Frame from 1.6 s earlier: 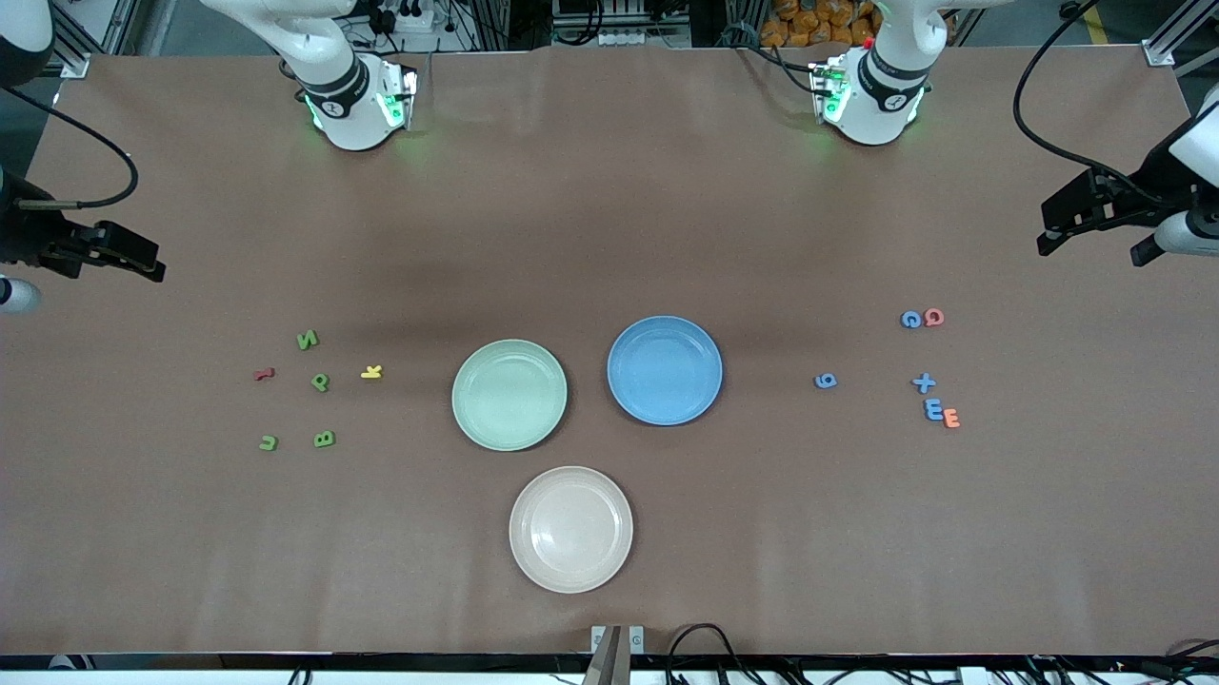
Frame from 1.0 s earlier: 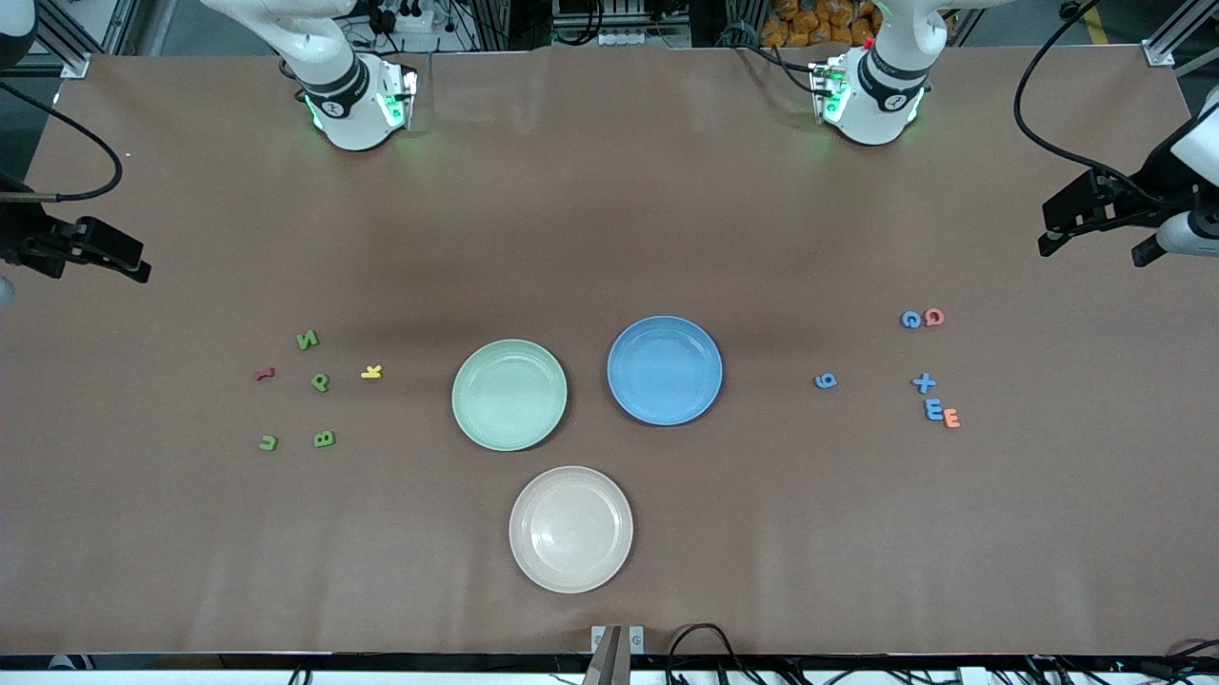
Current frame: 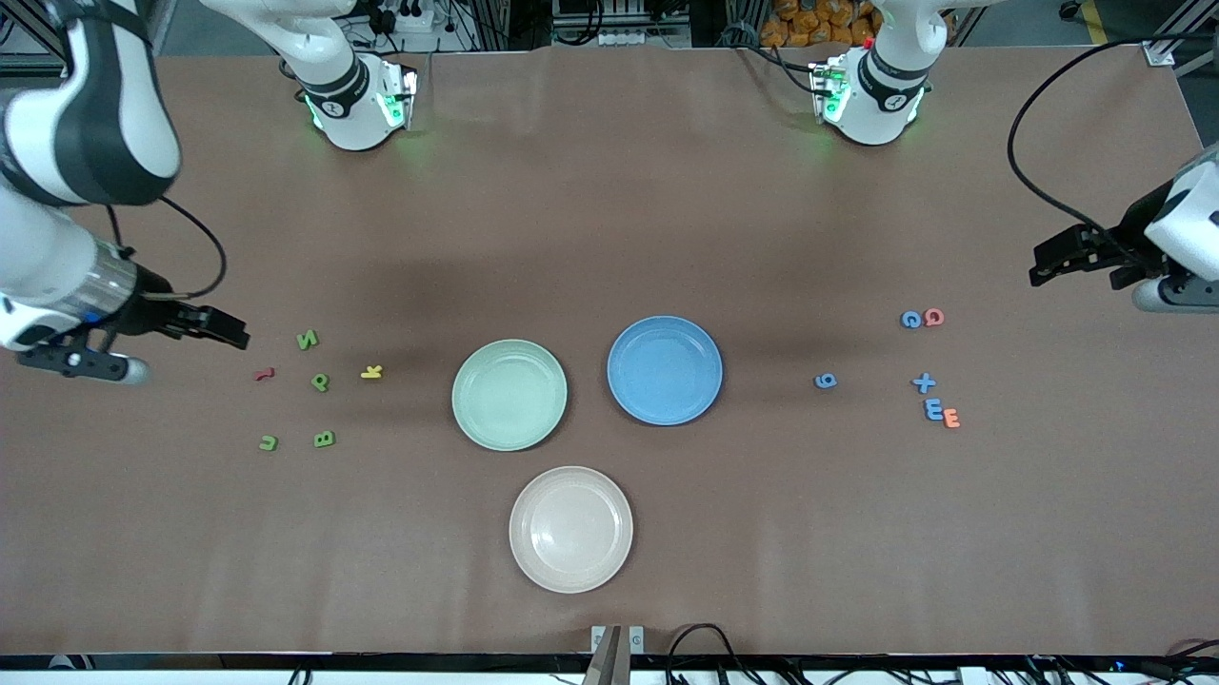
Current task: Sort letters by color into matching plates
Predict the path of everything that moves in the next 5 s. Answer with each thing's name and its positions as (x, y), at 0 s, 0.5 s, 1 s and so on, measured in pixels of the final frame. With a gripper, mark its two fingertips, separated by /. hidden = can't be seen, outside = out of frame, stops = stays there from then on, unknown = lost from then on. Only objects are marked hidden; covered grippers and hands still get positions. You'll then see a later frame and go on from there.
blue letter X: (924, 382) (924, 382) (924, 382) (924, 382) (924, 382) (924, 382) (924, 382) (924, 382) (922, 385) (916, 390) (877, 398)
robot's left gripper: (1035, 281)/(1109, 283) (995, 317)/(1060, 317) (950, 332)/(1006, 331) (937, 354)/(990, 344) (925, 378)/(970, 356) (915, 399)/(952, 371) (904, 402)/(940, 374) (906, 401)/(937, 377) (917, 396)/(931, 385) (916, 404)/(929, 393) (874, 413)/(887, 400)
robot's right gripper: (186, 334)/(245, 343) (249, 351)/(304, 348) (273, 351)/(324, 332) (277, 351)/(323, 327) (283, 361)/(326, 334) (287, 358)/(326, 329) (288, 352)/(325, 323) (301, 347)/(316, 335) (301, 347)/(315, 336) (307, 351)/(323, 343) (347, 356)/(364, 351)

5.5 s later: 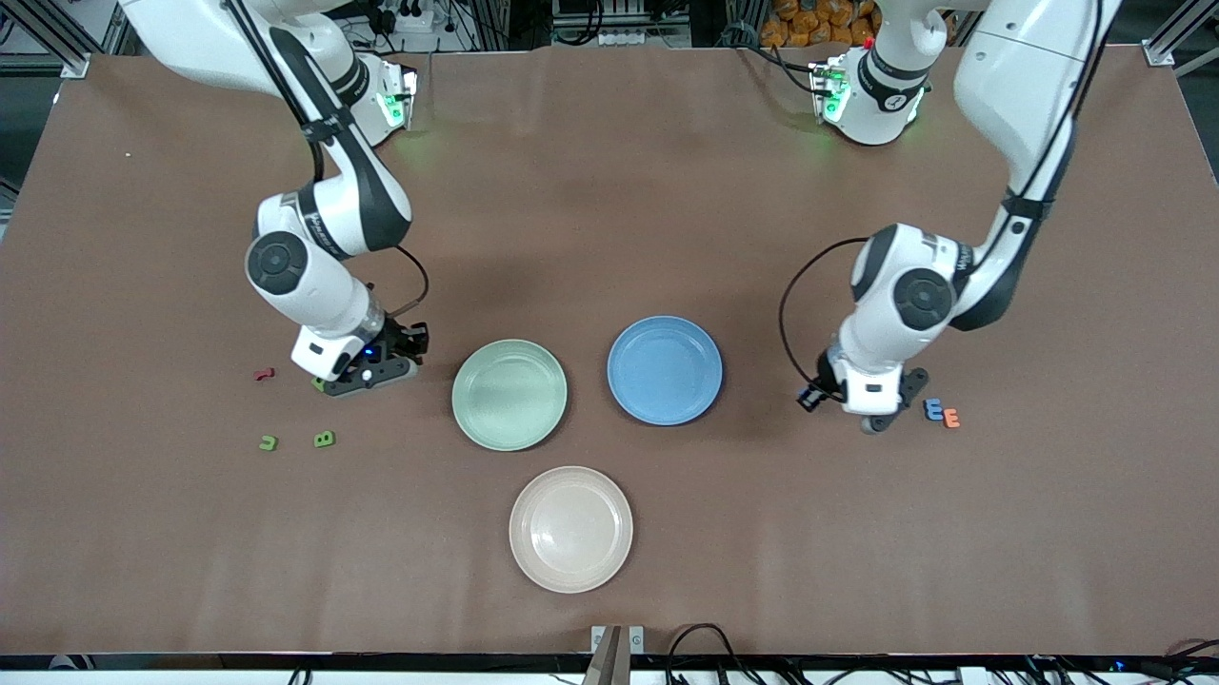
blue letter X: (813, 392) hidden hidden (678, 381) hidden hidden (678, 381) stops
robot's left gripper: (804, 404)/(816, 391) (738, 384)/(750, 370) (687, 370)/(700, 357) (665, 377)/(680, 361) (666, 392)/(698, 357) (696, 399)/(736, 370) (735, 401)/(781, 379) (770, 394)/(820, 382) (790, 396)/(838, 385) (793, 379)/(839, 368) (811, 382)/(858, 371)
robot's right gripper: (401, 365)/(419, 360) (467, 386)/(484, 381) (479, 391)/(511, 383) (440, 401)/(489, 385) (366, 425)/(414, 403) (312, 422)/(355, 389) (299, 412)/(332, 372) (309, 401)/(339, 360) (302, 398)/(331, 358) (302, 401)/(332, 361) (311, 400)/(332, 372)

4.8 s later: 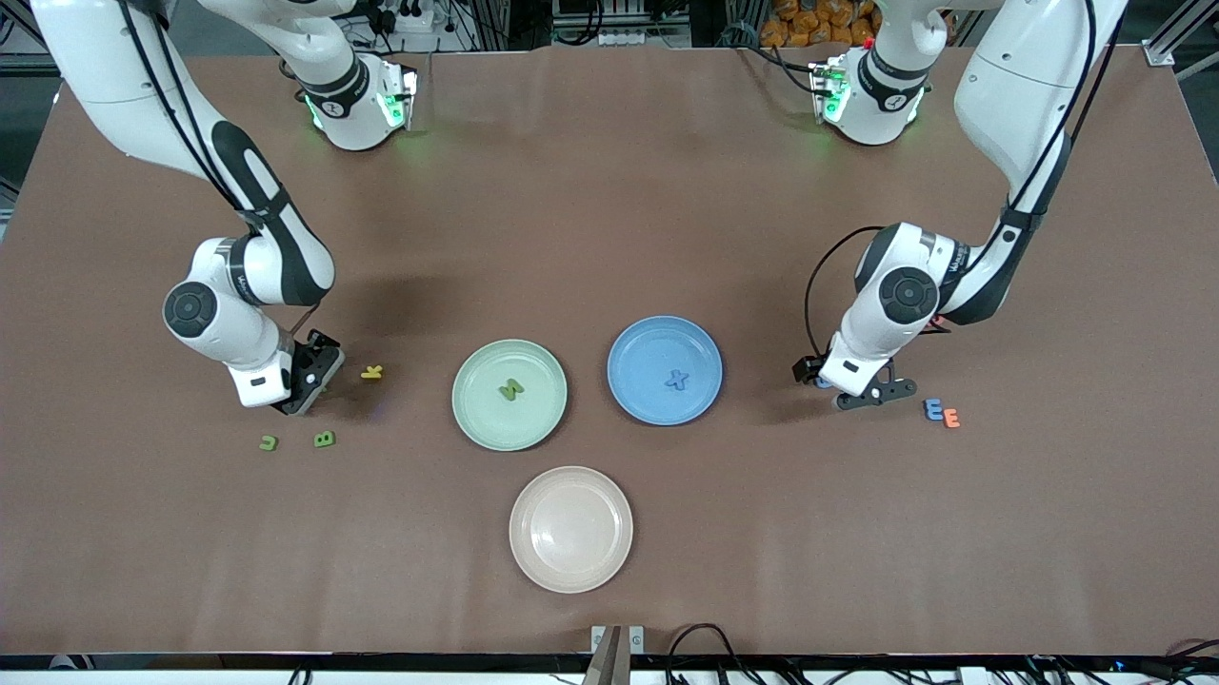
green letter P: (320, 382) (320, 384) (320, 384) (320, 384) hidden hidden hidden hidden (551, 381) (546, 389) (543, 396)
robot's left gripper: (806, 380)/(853, 370) (812, 382)/(858, 371) (811, 384)/(857, 374) (808, 389)/(854, 378) (807, 389)/(854, 378) (807, 388)/(853, 378) (807, 387)/(853, 376) (820, 382)/(839, 377) (819, 384)/(837, 378) (791, 383)/(809, 376) (753, 374)/(771, 365)
robot's right gripper: (307, 402)/(335, 365) (315, 396)/(328, 378) (316, 394)/(327, 380) (310, 392)/(321, 378) (307, 384)/(322, 372) (352, 375)/(369, 368) (408, 370)/(425, 364) (464, 372)/(482, 367) (500, 374)/(518, 370) (481, 385)/(527, 373) (438, 407)/(487, 392)

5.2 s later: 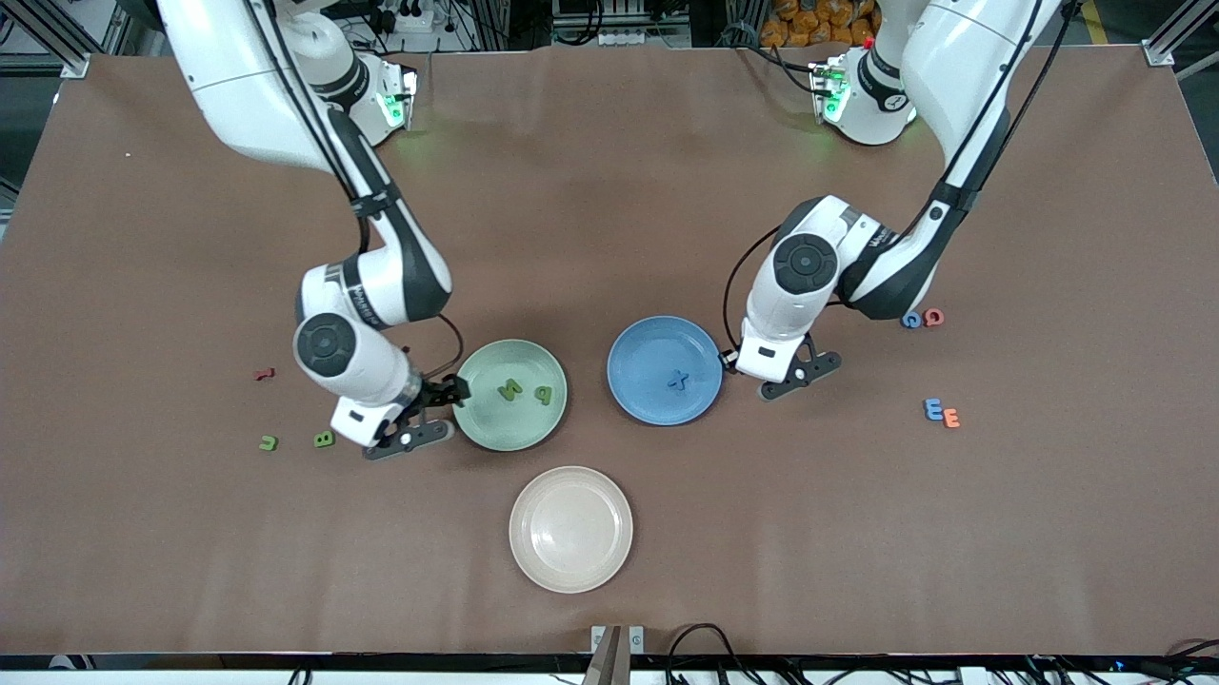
robot's left gripper: (741, 370)/(759, 361) (699, 364)/(716, 355) (672, 356)/(691, 345) (661, 355)/(705, 333) (705, 359)/(753, 343) (771, 352)/(823, 344) (812, 329)/(865, 330) (835, 321)/(886, 325) (872, 323)/(924, 326) stops
robot's right gripper: (408, 419)/(457, 403) (346, 439)/(395, 418) (307, 445)/(356, 424) (296, 451)/(345, 431) (296, 457)/(344, 436) (301, 456)/(347, 437) (302, 456)/(346, 436) (302, 453)/(346, 433) (308, 448)/(339, 434) stops

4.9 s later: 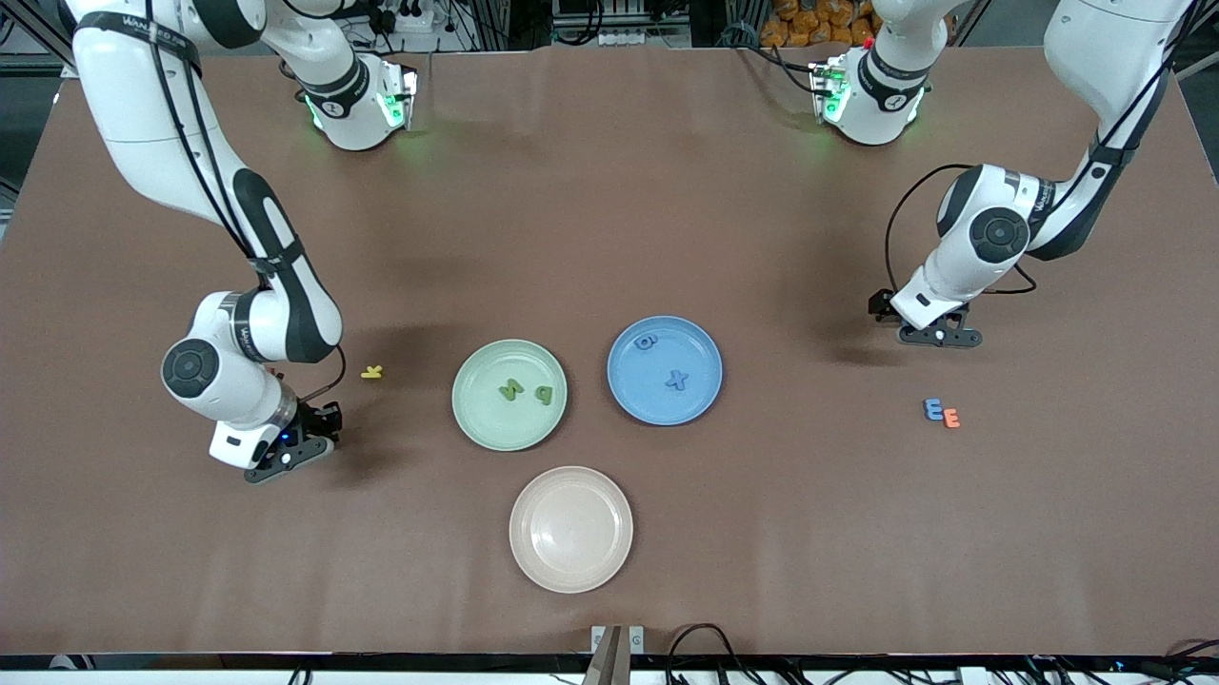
robot's left gripper: (880, 318)/(929, 321) (875, 319)/(923, 322) (876, 321)/(924, 323) (879, 321)/(927, 324) (899, 325)/(922, 326) (896, 328)/(915, 329) (866, 339)/(884, 338) (820, 347)/(838, 344) (752, 345)/(770, 340) (688, 348)/(705, 343) (679, 350)/(713, 337)
robot's right gripper: (315, 446)/(333, 437) (313, 442)/(331, 434) (361, 423)/(380, 419) (417, 404)/(436, 403) (472, 382)/(493, 380) (454, 383)/(504, 378) (382, 415)/(433, 405) (304, 430)/(357, 421) (235, 430)/(288, 427) (224, 432)/(276, 431) (227, 445)/(278, 444)

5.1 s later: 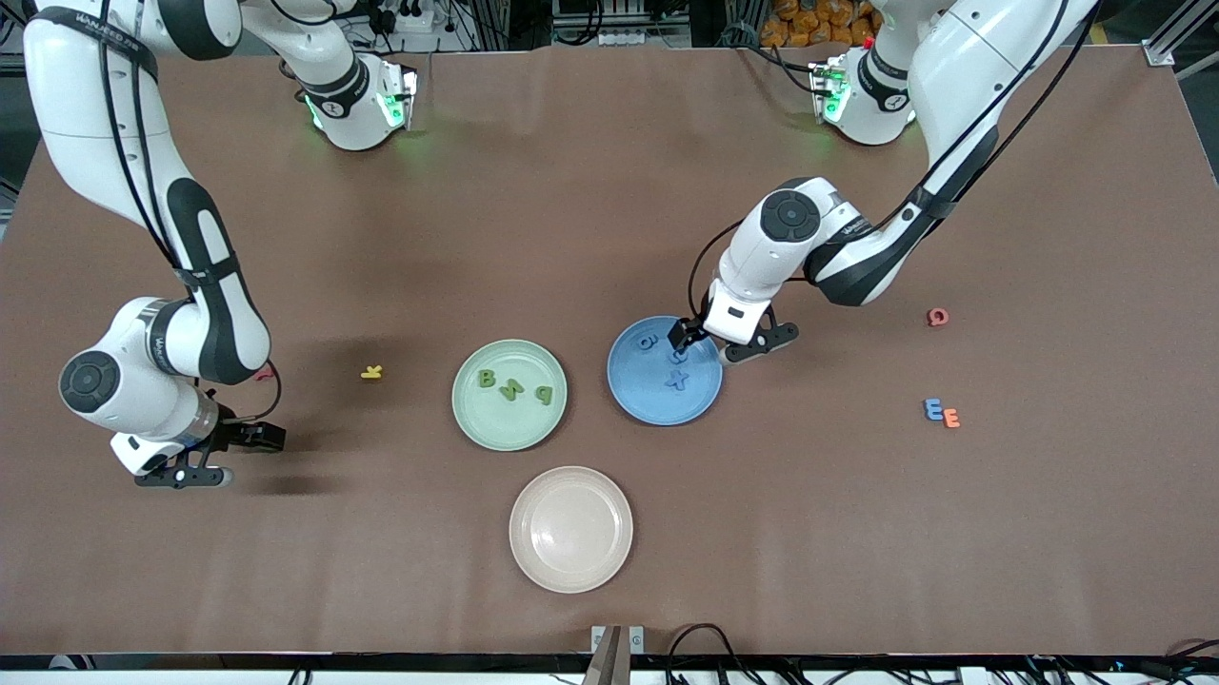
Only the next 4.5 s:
robot's left gripper: (681, 350)/(721, 335) (725, 371)/(770, 356) (781, 383)/(828, 371) (838, 385)/(888, 380) (888, 383)/(940, 385) (897, 382)/(948, 385) (906, 393)/(957, 396) (903, 399)/(954, 402) (901, 407)/(951, 410) (908, 410)/(949, 411)
robot's right gripper: (228, 446)/(279, 446) (235, 452)/(285, 451) (237, 451)/(287, 450) (252, 450)/(285, 449) (257, 449)/(272, 448) (260, 445)/(275, 444) (303, 438)/(317, 439) (383, 425)/(397, 428) (442, 407)/(455, 410) (483, 388)/(497, 391)

